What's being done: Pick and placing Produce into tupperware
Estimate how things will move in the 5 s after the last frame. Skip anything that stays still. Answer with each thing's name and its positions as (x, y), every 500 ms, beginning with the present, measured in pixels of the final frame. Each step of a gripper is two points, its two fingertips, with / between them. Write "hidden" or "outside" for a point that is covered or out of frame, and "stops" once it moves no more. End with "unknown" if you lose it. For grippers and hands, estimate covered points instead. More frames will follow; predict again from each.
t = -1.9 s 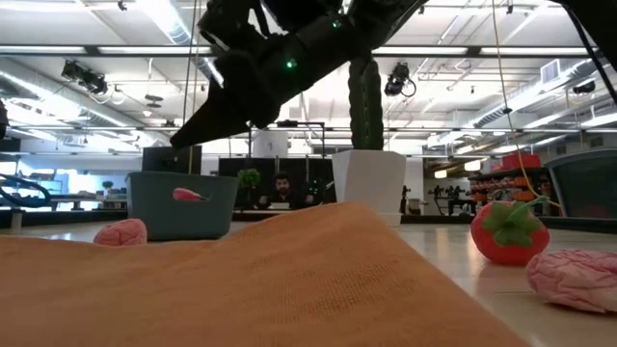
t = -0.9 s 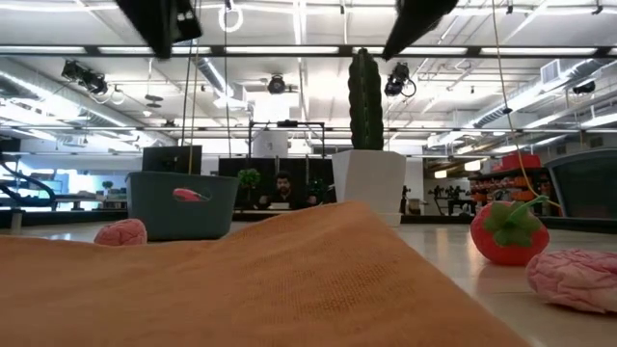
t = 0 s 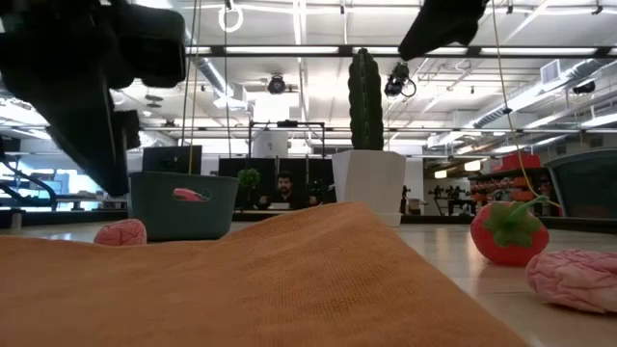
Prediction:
pink brain-shaped toy: (121, 234) (332, 250) (511, 270) (550, 296) (553, 298) (553, 298) (555, 300) (560, 311) (564, 323) (408, 123) (277, 44)
red toy strawberry: (510, 232) (519, 231) (526, 231) (525, 231) (525, 231) (525, 231) (525, 231) hidden hidden (525, 231) (525, 231)
pink brain-shaped toy: (578, 280) (588, 281) (596, 281) (596, 281) (596, 281) (596, 281) (596, 281) hidden hidden (596, 281) (596, 281)
robot's left gripper: (123, 195)/(109, 169) (115, 255)/(104, 233) (179, 231)/(179, 214) (287, 106)/(287, 72) (427, 71)/(445, 33) (468, 145)/(513, 100) (511, 230)/(597, 217) (520, 324)/outside (545, 332)/outside (495, 101)/(516, 82) (243, 40)/(246, 35)
robot's right gripper: (399, 53)/(402, 59) (411, 34)/(411, 43) (420, 32)/(418, 42) (477, 4)/(465, 24) outside/(494, 15) outside/(501, 7) outside/(498, 3) stops

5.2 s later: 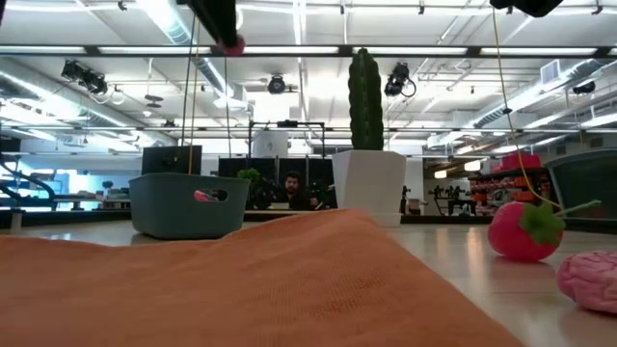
pink brain-shaped toy: (230, 44) (187, 161) (173, 175) hidden hidden hidden hidden hidden hidden hidden hidden
red toy strawberry: (525, 231) (525, 231) (525, 231) (525, 231) (525, 231) (525, 231) (525, 231) (522, 231) (517, 230) (469, 224) (351, 159)
robot's left gripper: (229, 54)/(232, 50) (185, 164)/(188, 166) (171, 179)/(173, 180) (152, 193)/(153, 193) (183, 153)/(187, 149) (253, 75)/(257, 62) (265, 72)/(269, 60) (275, 66)/(280, 53) (275, 66)/(280, 53) (275, 66)/(279, 54) (279, 57)/(283, 46)
robot's right gripper: outside/(495, 4) outside/(496, 3) outside/(490, 6) outside/(482, 7) (497, 9)/(484, 25) (549, 123)/(521, 132) outside/(577, 194) (606, 220)/(555, 203) (583, 213)/(558, 205) (527, 205)/(526, 205) (371, 114)/(371, 113)

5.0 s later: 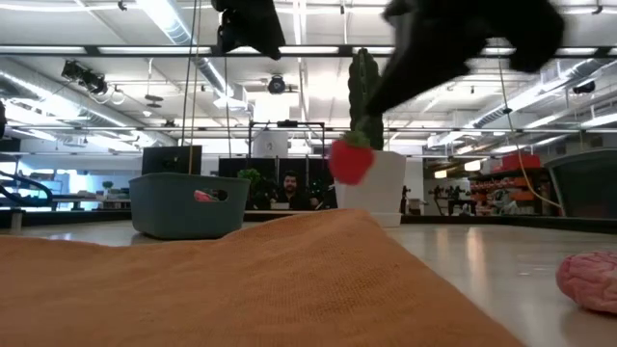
red toy strawberry: (351, 159) (234, 100) (205, 132) (197, 167) (213, 185) (210, 192) (207, 200) stops
robot's left gripper: (279, 57)/(283, 46) outside outside outside outside outside outside outside outside outside outside
robot's right gripper: (371, 114)/(371, 113) (239, 47)/(239, 47) (226, 79)/(226, 79) (217, 127)/(217, 127) (228, 153)/(228, 152) (228, 109)/(230, 110) outside outside outside outside outside

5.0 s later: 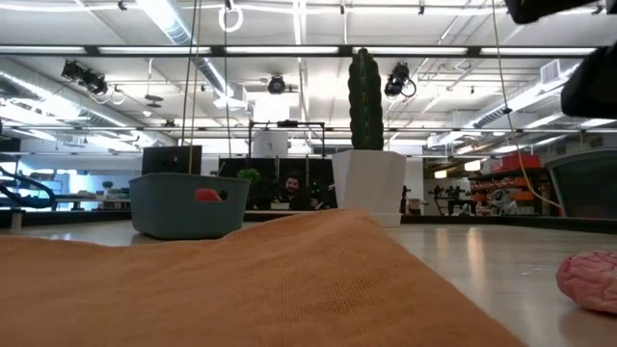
pink brain-shaped toy: (596, 281) (596, 281) (577, 282) (574, 282) (571, 281) stops
green toy vegetable: hidden hidden (611, 228) (487, 170) (362, 111) (256, 69) (227, 94) (197, 119) (187, 137) (186, 160) (166, 188)
robot's right gripper: outside outside outside outside (435, 105)/(418, 136) (241, 70)/(253, 94) (224, 43)/(234, 69) (172, 87)/(188, 109) (173, 143)/(191, 157) (171, 150)/(190, 161) (174, 142)/(198, 154)

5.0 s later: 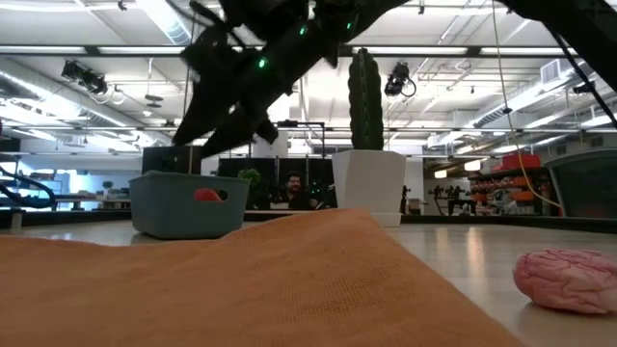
pink brain-shaped toy: (569, 280) (569, 280) (569, 280) (557, 278) (544, 275) (489, 249) (369, 191) (249, 133) (108, 188) hidden hidden
robot's right gripper: (174, 142)/(198, 154) (312, 39)/(316, 65) outside/(614, 100) outside/(538, 233) outside/(512, 273) (572, 299)/(501, 286) (349, 114)/(347, 118) (232, 92)/(234, 97) (145, 135)/(158, 142) (136, 125)/(155, 136) (158, 107)/(172, 124)

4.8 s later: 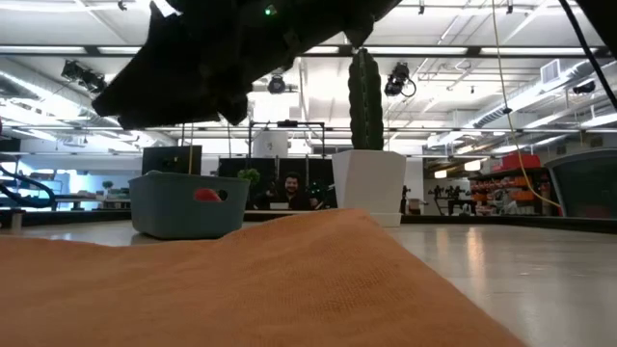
pink brain-shaped toy: hidden hidden hidden hidden hidden hidden (1, 226) (1, 224) (67, 193) (171, 156) (194, 166)
robot's left gripper: outside outside outside outside outside outside outside outside (45, 212)/(47, 212) (179, 144)/(181, 142) (195, 173)/(200, 170)
robot's right gripper: (100, 104)/(123, 119) (323, 43)/(319, 60) outside outside/(515, 8) (492, 7)/(485, 21) (479, 16)/(475, 29) (479, 16)/(475, 29) (479, 16)/(475, 29) (479, 16)/(475, 29) (464, 28)/(463, 38) (462, 30)/(460, 39)

